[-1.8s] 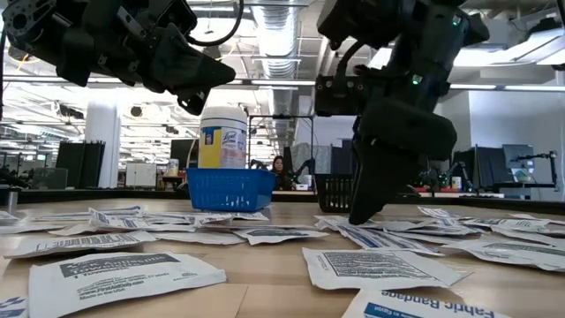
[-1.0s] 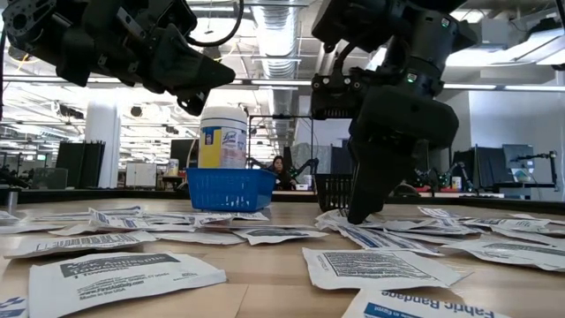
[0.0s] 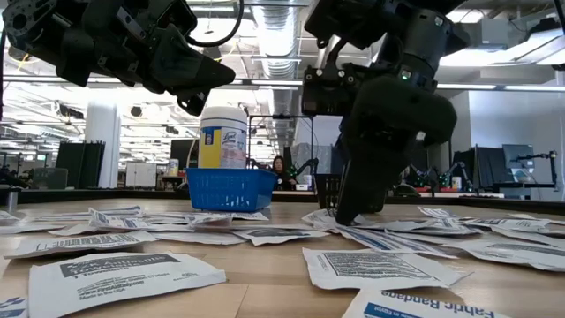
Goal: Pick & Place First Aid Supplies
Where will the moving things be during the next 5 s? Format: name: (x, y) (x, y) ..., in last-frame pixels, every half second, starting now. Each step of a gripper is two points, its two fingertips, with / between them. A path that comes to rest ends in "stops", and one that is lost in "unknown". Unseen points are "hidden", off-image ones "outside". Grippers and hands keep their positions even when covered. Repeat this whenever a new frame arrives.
white antiseptic towelette packet: (336, 220) (336, 210) (342, 154) (346, 102) (319, 130) (292, 96) (281, 90) (282, 96) (283, 98) (281, 92) (278, 87)
robot's left gripper: (234, 78)/(233, 77) (234, 78)/(233, 77) (234, 78)/(233, 77) (233, 79)/(233, 79) (244, 82)/(244, 82) (271, 90)/(272, 81) (278, 90)/(283, 81) (278, 95)/(280, 90) (277, 104)/(277, 104) (274, 85)/(273, 85) (277, 86)/(276, 86)
robot's right gripper: (343, 225)/(342, 224) (340, 219)/(340, 219) (337, 137)/(336, 137) (343, 110)/(343, 110) (318, 122)/(318, 123) (287, 79)/(287, 79) (284, 91)/(284, 91) (283, 88)/(283, 88) (295, 94)/(297, 92) (286, 68)/(284, 84) (283, 54)/(278, 71)

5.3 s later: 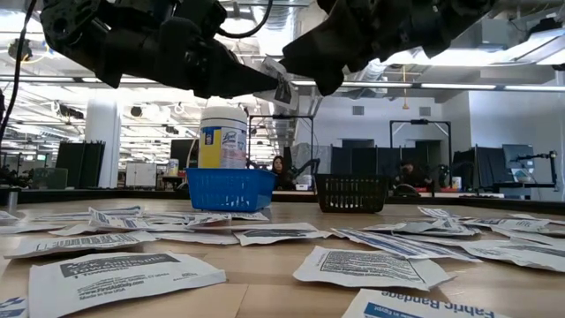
white antiseptic towelette packet: (276, 83) (277, 82) (278, 78) (281, 59) (281, 57) (282, 59) (287, 60) (288, 62) (287, 60) (288, 52) (288, 50)
robot's left gripper: (278, 87)/(278, 87) (279, 83)/(279, 83) (279, 84)/(279, 84) (281, 58)/(281, 58) (281, 62)/(281, 61) (281, 63)/(281, 62) (281, 64)/(281, 64) (281, 65)/(281, 65) (281, 62)/(281, 61) (281, 58)/(281, 58) (282, 52)/(282, 52)
robot's right gripper: (283, 51)/(278, 63) (282, 69)/(282, 71) (298, 35)/(295, 39) (306, 79)/(306, 83) (286, 57)/(287, 64) (287, 63)/(287, 64) (312, 51)/(312, 51) (316, 46)/(316, 49) (292, 56)/(294, 62) (289, 46)/(290, 51) (287, 37)/(285, 46)

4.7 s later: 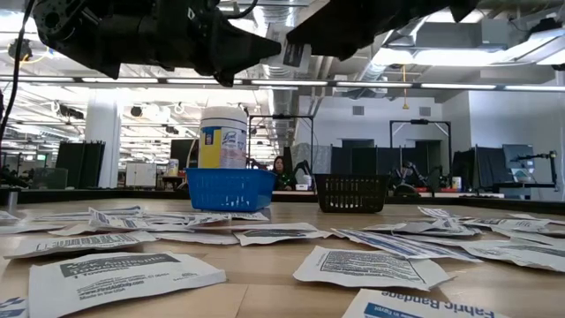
white antiseptic towelette packet: (288, 49) (289, 51) (287, 61) (303, 90) hidden hidden hidden hidden hidden hidden hidden
robot's left gripper: (281, 51)/(281, 50) (282, 54)/(282, 54) (281, 63)/(281, 62) (281, 67)/(281, 65) (280, 71)/(280, 68) (280, 72)/(280, 70) (274, 76)/(273, 71) (174, 77)/(159, 62) (150, 106)/(132, 93) (180, 199)/(172, 199) (199, 196)/(191, 197)
robot's right gripper: (286, 42)/(286, 52) (286, 43)/(285, 46) (293, 62)/(293, 62) (308, 91)/(308, 91) (352, 146)/(352, 147) (339, 158)/(343, 158) (317, 103)/(319, 107) (297, 70)/(297, 78) (263, 177)/(254, 168) (251, 214)/(242, 201) (242, 205)/(234, 193)

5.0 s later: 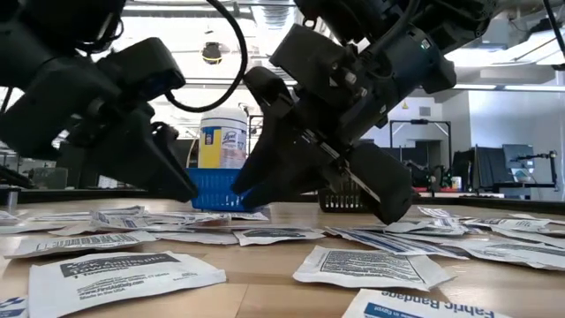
blue and white bandage packet: (184, 217) (188, 216) (208, 210) (220, 185) (245, 147) hidden hidden hidden hidden hidden hidden
robot's left gripper: (199, 196)/(191, 197) (217, 221)/(209, 222) (211, 235)/(209, 236) (228, 171)/(227, 171) (240, 142)/(241, 142) (234, 178)/(237, 179) (229, 109)/(227, 103) (150, 172)/(145, 170) (125, 210)/(122, 206) (117, 217)/(113, 212) (115, 232)/(108, 229)
robot's right gripper: (242, 205)/(234, 193) (244, 207)/(235, 195) (244, 207)/(236, 196) (244, 206)/(235, 194) (246, 209)/(238, 198) stops

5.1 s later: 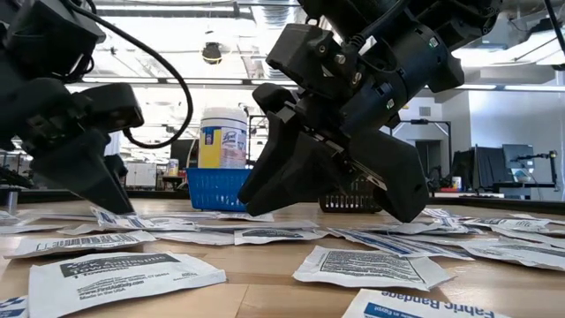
blue and white bandage packet: (89, 216) (94, 211) (107, 202) (173, 170) (230, 145) (229, 166) hidden hidden hidden hidden hidden
robot's left gripper: (116, 235)/(110, 233) (117, 220)/(117, 220) (151, 189)/(151, 189) (216, 149)/(216, 149) (244, 138)/(244, 138) (244, 162)/(244, 162) (241, 165)/(245, 163) (250, 144)/(250, 139) (180, 201)/(180, 198) (162, 215)/(164, 213) (149, 221)/(151, 220)
robot's right gripper: (248, 211)/(241, 201) (248, 212)/(241, 202) (248, 212)/(241, 202) (245, 209)/(239, 199) (243, 207)/(237, 198) (241, 205)/(236, 196) (240, 204)/(235, 195) (239, 203)/(234, 194) (232, 194)/(229, 187) (216, 171)/(218, 168) (213, 169)/(215, 167)

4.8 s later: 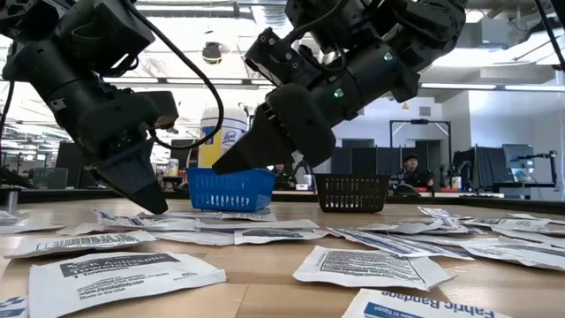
blue and white bandage packet: (179, 216) (179, 216) (179, 216) (179, 216) (179, 216) (179, 216) (179, 216) (179, 216) (181, 215) (182, 170) (219, 152)
robot's left gripper: (154, 219)/(156, 218) (129, 213)/(129, 212) (137, 211)/(138, 209) (141, 224)/(144, 221) (137, 226)/(140, 221) (134, 229)/(136, 225) (140, 225)/(143, 222) (144, 222)/(145, 221) (145, 221)/(145, 221) (193, 127)/(193, 127) (224, 126)/(224, 125)
robot's right gripper: (214, 170)/(216, 168) (207, 217)/(208, 215) (212, 221)/(212, 221) (210, 219)/(210, 219) (210, 219)/(210, 219) (216, 220)/(216, 220) (217, 220)/(217, 220) (213, 217)/(213, 217) (214, 210)/(214, 210) (257, 131)/(257, 131) (260, 143)/(260, 143)

